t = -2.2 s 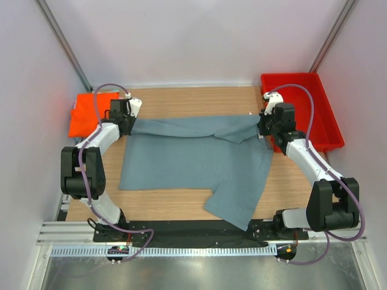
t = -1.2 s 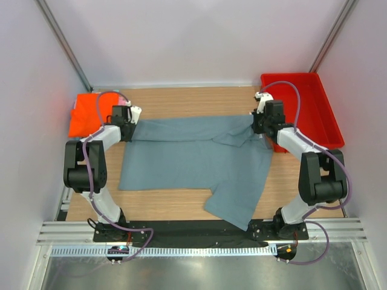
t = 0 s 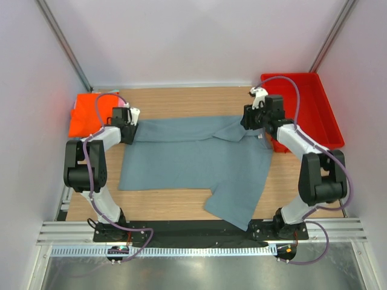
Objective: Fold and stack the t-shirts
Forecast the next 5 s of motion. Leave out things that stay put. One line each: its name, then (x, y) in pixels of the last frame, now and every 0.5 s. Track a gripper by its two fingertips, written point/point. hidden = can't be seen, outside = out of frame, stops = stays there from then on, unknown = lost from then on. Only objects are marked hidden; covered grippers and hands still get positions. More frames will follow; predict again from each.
robot's right gripper: (241, 123)/(249, 121) (235, 140)/(241, 139) (236, 140)/(238, 140) (237, 134)/(237, 134) (231, 146)/(234, 146) (241, 141)/(247, 140) (249, 144)/(255, 144) (252, 145)/(257, 146) (253, 145)/(253, 145) (255, 142)/(256, 142) (254, 144)/(259, 145)

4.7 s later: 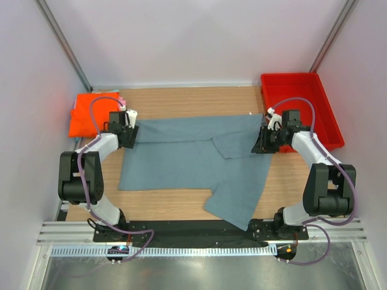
robot's left gripper: (119, 141)/(130, 143) (121, 140)/(132, 143) (167, 136)/(178, 146) (205, 143)/(211, 153) (221, 148)/(227, 159) (222, 150)/(226, 157) (224, 156)/(224, 157) (222, 157)/(223, 157) (226, 154)/(230, 163) (227, 160)/(230, 168) (227, 160)/(230, 167)
robot's right gripper: (252, 151)/(256, 152) (254, 147)/(258, 147) (254, 150)/(259, 150) (258, 151)/(263, 152) (261, 151)/(265, 151) (262, 152)/(263, 152) (263, 152)/(263, 152) (264, 152)/(264, 152) (261, 153)/(266, 154) stops

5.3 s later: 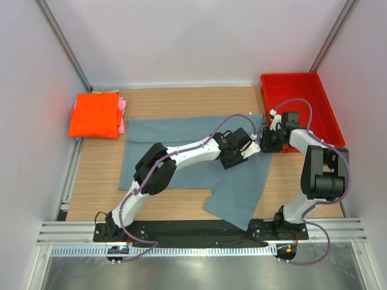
robot's left gripper: (226, 159)/(229, 166) (226, 158)/(229, 164) (226, 160)/(228, 163) (228, 162)/(228, 162) (226, 156)/(228, 161) (225, 156)/(226, 160) (225, 158)/(225, 158) (224, 158)/(224, 158) stops
robot's right gripper: (259, 151)/(264, 151) (259, 151)/(264, 151) (264, 151)/(264, 151) (264, 151)/(264, 151) (264, 150)/(264, 150) (263, 149)/(266, 150) (262, 150)/(265, 151) (258, 153)/(262, 153) (260, 154)/(260, 154) (264, 151)/(264, 151) (258, 160)/(262, 160)

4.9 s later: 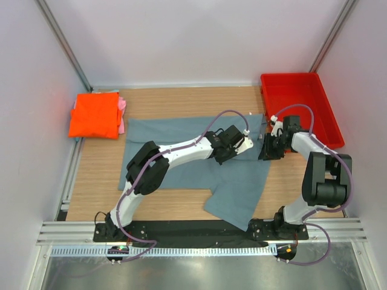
robot's left gripper: (222, 158)/(222, 158) (222, 158)/(222, 158) (222, 158)/(222, 158) (222, 158)/(222, 158) (222, 158)/(222, 158) (222, 158)/(222, 158) (222, 158)/(222, 158) (221, 159)/(221, 159) (215, 150)/(224, 167) (189, 117)/(205, 132) (150, 122)/(168, 129)
robot's right gripper: (259, 158)/(263, 159) (256, 159)/(260, 160) (257, 158)/(257, 158) (258, 155)/(259, 155) (257, 156)/(260, 157) (258, 157)/(259, 157) (260, 154)/(260, 154) (259, 156)/(259, 156) (256, 156)/(263, 156) (261, 139)/(274, 135) (249, 128)/(261, 129)

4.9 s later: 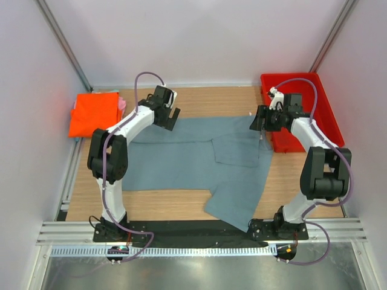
grey-blue t-shirt: (202, 162) (202, 162) (201, 158) (200, 153) stops
robot's left gripper: (151, 120)/(169, 127) (143, 127)/(160, 132) (142, 123)/(159, 127) (140, 118)/(158, 122) (137, 99)/(158, 102) (135, 132)/(153, 138) (133, 136)/(150, 144) (132, 137)/(149, 145) (129, 130)/(145, 138) (125, 127)/(141, 136) (124, 128)/(140, 136)
robot's right gripper: (251, 128)/(262, 128) (242, 130)/(253, 131) (235, 124)/(246, 124) (235, 120)/(247, 119) (246, 117)/(260, 113) (245, 178)/(252, 165) (243, 202)/(243, 188) (242, 205)/(241, 190) (245, 213)/(241, 199) (245, 217)/(239, 205) (242, 219)/(237, 209)

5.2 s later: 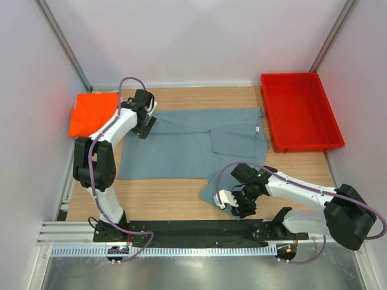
robot's left gripper: (123, 128)/(139, 136) (121, 127)/(138, 135) (120, 127)/(137, 135) (120, 127)/(137, 134) (120, 127)/(137, 134) (120, 126)/(136, 134) (118, 127)/(135, 134) (122, 126)/(139, 133) (127, 122)/(144, 130) (135, 123)/(152, 129) (138, 128)/(154, 131)
robot's right gripper: (240, 218)/(237, 209) (234, 211)/(234, 210) (236, 210)/(234, 204) (238, 218)/(235, 210) (238, 222)/(233, 213) (234, 220)/(232, 215) (232, 215)/(232, 215) (232, 205)/(232, 205) (222, 191)/(221, 182) (225, 152)/(236, 145) (224, 130)/(236, 128)

